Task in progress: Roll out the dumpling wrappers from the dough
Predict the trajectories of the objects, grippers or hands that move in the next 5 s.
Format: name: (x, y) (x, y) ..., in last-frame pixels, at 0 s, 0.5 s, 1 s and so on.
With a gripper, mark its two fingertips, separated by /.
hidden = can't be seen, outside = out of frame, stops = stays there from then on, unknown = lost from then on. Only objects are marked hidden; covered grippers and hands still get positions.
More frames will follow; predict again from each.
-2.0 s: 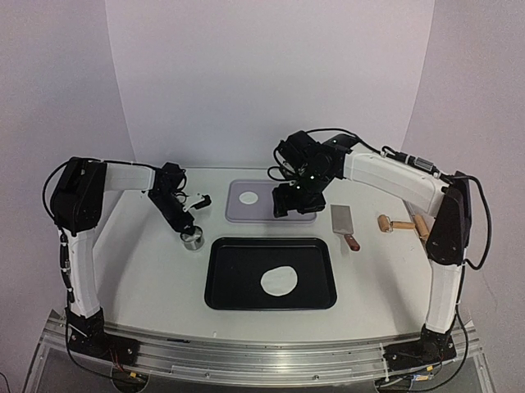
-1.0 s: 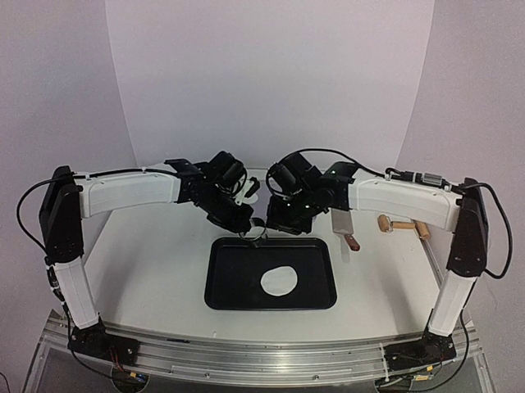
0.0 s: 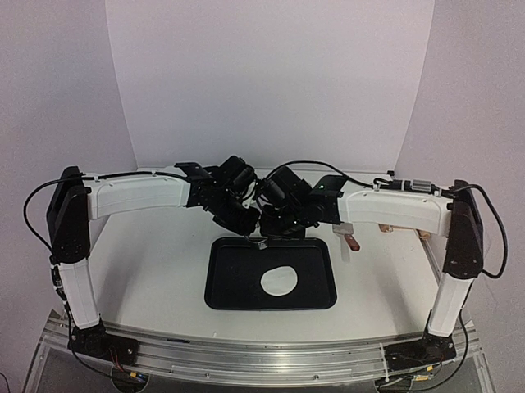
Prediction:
metal ring cutter: (258, 234) (272, 263) (276, 273) (277, 276) (277, 275) (276, 276) (276, 277) (274, 275) (276, 275) (281, 278) (274, 276)
robot's left gripper: (250, 229)/(251, 230) (264, 255)/(264, 255) (269, 270)/(269, 270) (272, 272)/(272, 272) (272, 272)/(272, 272) (272, 273)/(272, 274) (272, 272)/(272, 272) (270, 272)/(270, 272) (271, 271)/(271, 271) (277, 271)/(277, 272) (269, 268)/(270, 268)
robot's right gripper: (268, 230)/(269, 230) (283, 252)/(283, 252) (288, 268)/(288, 268) (290, 270)/(290, 270) (290, 270)/(290, 270) (291, 273)/(291, 273) (290, 277)/(290, 277) (288, 277)/(288, 277) (289, 277)/(289, 277) (295, 275)/(295, 275) (288, 275)/(288, 275)

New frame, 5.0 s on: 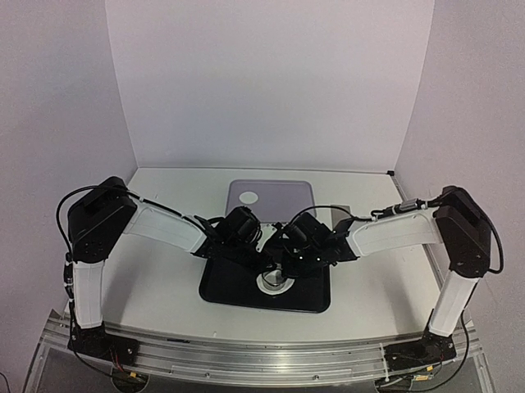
metal ring cutter: (274, 276) (269, 276) stops
black tray: (267, 273) (261, 273) (262, 273) (259, 273) (261, 269) (262, 271) (260, 270) (260, 270) (256, 268) (256, 270) (260, 268)
flattened white dough: (276, 280) (271, 279) stops
robot's left gripper: (269, 269)/(270, 269) (264, 270)/(264, 271) (264, 267)/(264, 267) (262, 271)/(262, 271) (264, 266)/(265, 266) (262, 268)/(262, 268) (263, 268)/(264, 268) (262, 266)/(263, 267) (258, 264)/(258, 265) (263, 269)/(264, 270) (264, 266)/(264, 267)
robot's right gripper: (288, 274)/(288, 274) (284, 270)/(284, 270) (284, 274)/(284, 274) (281, 273)/(281, 273) (283, 270)/(283, 270) (282, 270)/(282, 270) (282, 273)/(282, 273) (281, 270)/(281, 270) (276, 268)/(276, 268) (282, 273)/(282, 273) (281, 269)/(281, 269)

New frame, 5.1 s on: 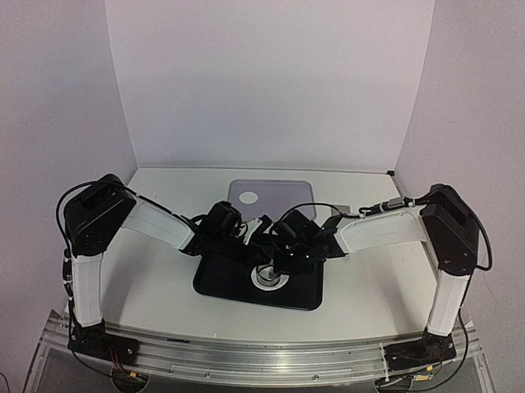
metal ring cutter: (268, 273) (267, 273) (264, 271) (265, 271) (267, 271) (265, 270) (263, 268) (268, 269) (261, 264) (225, 247) (179, 253)
robot's left gripper: (264, 266)/(265, 266) (264, 265)/(264, 265) (259, 263)/(259, 263) (262, 265)/(262, 265) (261, 264)/(262, 265) (262, 263)/(262, 263) (258, 260)/(258, 260) (261, 260)/(261, 260) (263, 254)/(263, 254) (242, 227)/(242, 227) (168, 238)/(168, 238)
robot's right gripper: (281, 269)/(281, 269) (280, 272)/(280, 272) (276, 270)/(276, 270) (279, 268)/(279, 268) (279, 267)/(279, 267) (280, 269)/(280, 269) (276, 264)/(276, 264) (280, 264)/(280, 264) (282, 258)/(282, 258) (258, 232)/(258, 232) (182, 244)/(182, 244)

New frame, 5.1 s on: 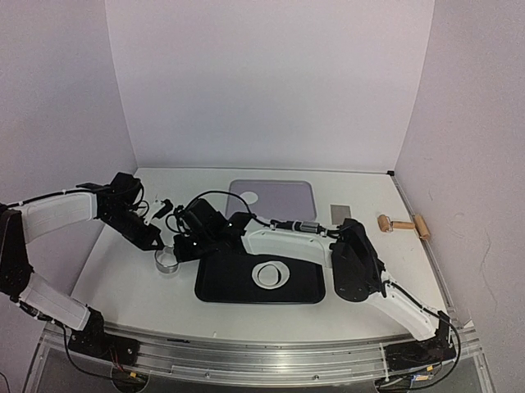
black tray: (260, 269) (260, 269) (260, 269) (260, 269) (260, 269) (260, 269) (260, 269) (260, 269) (263, 268) (271, 268) (274, 276)
flattened white dough: (271, 275) (271, 275) (271, 275) (271, 275) (271, 275) (271, 275) (271, 275) (271, 275) (275, 274) (283, 273) (284, 281)
metal scraper with wooden handle: (344, 224) (344, 224) (344, 224) (344, 224) (344, 224) (344, 224) (346, 224) (349, 203) (339, 211) (335, 248) (340, 253)
robot's left gripper: (159, 247)/(159, 247) (156, 255)/(156, 255) (158, 250)/(158, 250) (153, 245)/(160, 251) (187, 199)/(199, 214) (220, 221)/(229, 235) (223, 221)/(232, 235) (232, 219)/(239, 234) (245, 230)/(247, 239) (256, 238)/(257, 238) (262, 243)/(262, 245)
robot's right gripper: (174, 254)/(174, 254) (167, 270)/(175, 268) (163, 254)/(179, 249) (237, 215)/(265, 213) (343, 220)/(372, 223) (343, 242)/(357, 242) (350, 246)/(355, 246) (384, 210)/(389, 207) (373, 230)/(374, 223) (375, 248)/(374, 241) (382, 251)/(382, 244)

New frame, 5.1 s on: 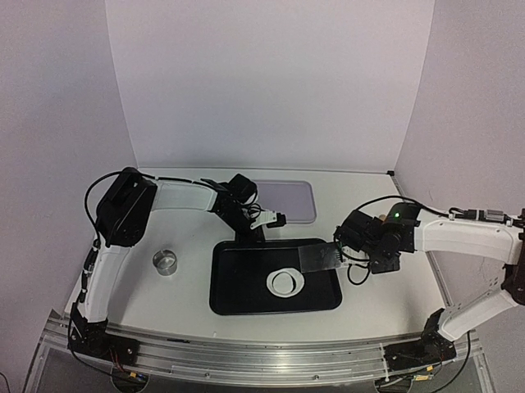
metal scraper with wooden handle: (341, 254) (338, 263) (342, 260) (346, 259) (346, 266) (346, 280) (344, 284) (344, 287) (344, 288) (339, 287) (324, 277)
robot's right gripper: (382, 251)/(381, 244) (379, 257)/(377, 250) (384, 250)/(383, 243) (384, 259)/(384, 252) (382, 266)/(382, 259) (383, 286)/(383, 280) (376, 297)/(377, 291) (376, 301)/(378, 295) (376, 302)/(378, 297) (372, 302)/(374, 296) (358, 292)/(360, 287)

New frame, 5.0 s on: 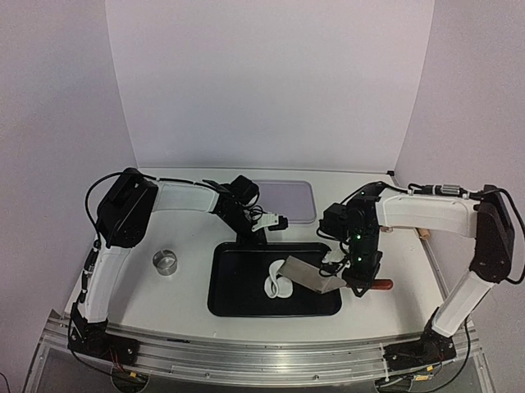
flattened white dough: (278, 282) (276, 284) (276, 284) (276, 282) (276, 282) (272, 286) (266, 293) stops
metal scraper with wooden handle: (326, 278) (307, 269) (295, 257) (327, 254) (325, 257) (302, 263) (266, 272) (273, 258) (319, 274) (307, 278) (292, 284)
robot's right gripper: (359, 293)/(361, 288) (341, 282)/(343, 276) (331, 265)/(332, 259) (363, 257)/(364, 250) (363, 261)/(362, 254) (346, 261)/(346, 254) (308, 273)/(307, 266) (323, 264)/(323, 256) (359, 281)/(359, 273) (345, 290)/(346, 283) (326, 298)/(329, 291)

